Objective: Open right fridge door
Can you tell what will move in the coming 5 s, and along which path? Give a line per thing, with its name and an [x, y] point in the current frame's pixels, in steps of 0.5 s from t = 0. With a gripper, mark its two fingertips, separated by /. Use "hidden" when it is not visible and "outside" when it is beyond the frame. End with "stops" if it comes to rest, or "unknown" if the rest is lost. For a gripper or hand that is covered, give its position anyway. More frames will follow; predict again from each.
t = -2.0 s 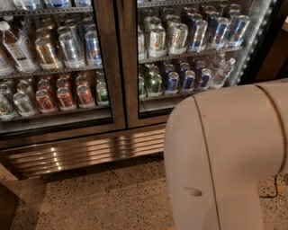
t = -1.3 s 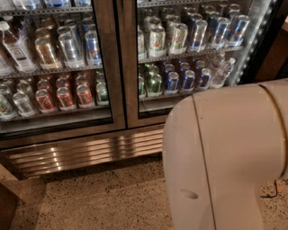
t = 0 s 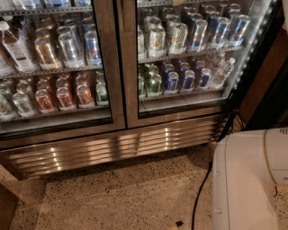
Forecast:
robot gripper: [175, 4]/[176, 0] [131, 22]/[127, 0] outside outside outside outside outside outside outside outside outside

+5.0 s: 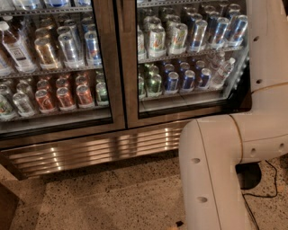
robot gripper: outside outside outside [133, 9]/[126, 0] [133, 9]/[126, 0] [133, 9]/[126, 0] [132, 9]/[126, 0] outside outside [110, 0]/[104, 0] [108, 0]/[103, 0]

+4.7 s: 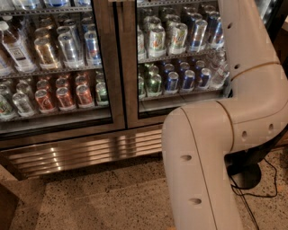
robot gripper: [110, 0]/[104, 0] [107, 0]/[103, 0] [104, 1]/[103, 0] [109, 1]/[108, 0] [112, 1]/[110, 0] [112, 1]/[110, 0] [112, 1]/[111, 0] stops

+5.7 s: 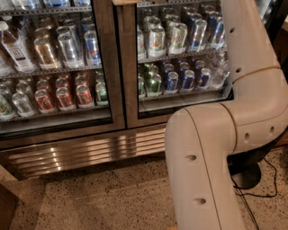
robot gripper: [115, 2]/[113, 0] [115, 2]/[113, 0] [115, 2]/[113, 0] [115, 2]/[113, 0] [115, 2]/[113, 0] [115, 2]/[114, 0] [115, 2]/[114, 0] [111, 2]/[110, 0] [111, 2]/[109, 0] [113, 1]/[108, 0] [111, 3]/[106, 1]

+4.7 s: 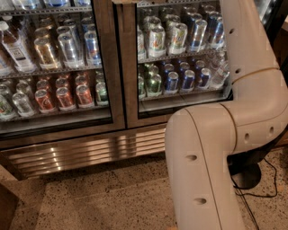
robot gripper: [114, 1]/[108, 0] [110, 4]/[106, 1] [106, 7]/[103, 3] [105, 9]/[103, 4] [108, 9]/[105, 4] [110, 8]/[107, 4] [111, 8]/[108, 4] [111, 8]/[109, 4] [113, 8]/[111, 4] [118, 10]/[116, 7] [120, 11]/[118, 8]

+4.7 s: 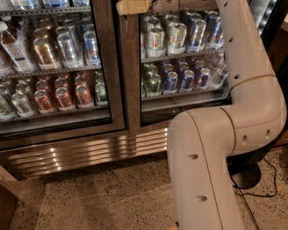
robot gripper: [119, 10]/[117, 7] [120, 11]/[118, 8] [121, 11]/[118, 8] [121, 12]/[119, 9] [122, 12]/[119, 9] [122, 13]/[120, 10] [124, 13]/[122, 10] [125, 13]/[123, 10] [125, 13]/[123, 11] [126, 13]/[124, 11] [129, 13]/[127, 10]

